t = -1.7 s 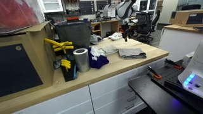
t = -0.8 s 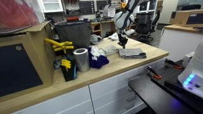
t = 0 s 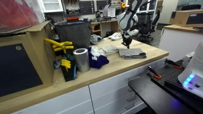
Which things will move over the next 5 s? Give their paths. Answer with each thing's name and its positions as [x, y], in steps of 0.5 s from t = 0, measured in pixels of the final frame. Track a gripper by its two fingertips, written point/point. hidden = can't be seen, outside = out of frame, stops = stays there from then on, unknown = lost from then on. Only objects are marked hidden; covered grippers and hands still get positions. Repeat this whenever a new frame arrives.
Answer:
grey towel: [132, 54] [132, 54] [132, 54] [132, 53] [130, 51] [130, 48] [130, 46] stops
gripper: [128, 48]/[128, 48] [128, 45]/[128, 45] [132, 48]/[132, 48] [132, 51]/[132, 51] [129, 48]/[129, 48] [129, 46]/[129, 46] [130, 44]/[130, 44] [128, 44]/[127, 44] [130, 37]/[126, 39] [136, 35]/[131, 37] [139, 38]/[133, 39]

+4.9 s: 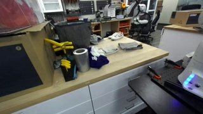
gripper: [139, 38]/[132, 39] [141, 39]/[135, 40] [142, 42]/[136, 43] [143, 43]/[137, 43] [142, 45]/[136, 45] [140, 46]/[135, 46] [135, 47]/[134, 47] [135, 42]/[134, 42] [133, 39]/[133, 40] [132, 44]/[132, 45] [131, 46]/[131, 47]

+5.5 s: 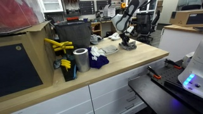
grey towel: [128, 46] [127, 46] [125, 46] [125, 46] [125, 46] [125, 46] [125, 46] [124, 46] [124, 46] [124, 46] [121, 47]
gripper: [128, 45]/[128, 46] [126, 47]/[126, 47] [125, 45]/[123, 47] [123, 38]/[119, 41] [123, 34]/[120, 37] [128, 34]/[128, 36] [129, 41]/[129, 42] [126, 43]/[126, 43] [124, 43]/[124, 43] [123, 45]/[123, 45] [119, 46]/[118, 46]

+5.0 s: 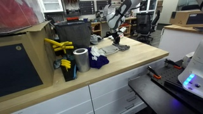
gripper: [119, 46]/[118, 46] [117, 44]/[117, 45] [120, 46]/[120, 47] [116, 44]/[116, 44] [117, 39]/[117, 39] [120, 42]/[120, 42] [120, 47]/[120, 47] [120, 47]/[119, 47] [118, 47]/[118, 47] stops

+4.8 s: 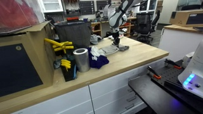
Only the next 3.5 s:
grey towel: [121, 47] [122, 48] [125, 48] [128, 48] stops
gripper: [118, 48]/[118, 48] [120, 48]/[120, 48] [127, 49]/[127, 49] [133, 47]/[133, 47] [129, 36]/[129, 36] [125, 32]/[126, 33] [122, 26]/[122, 27] [120, 22]/[116, 23]

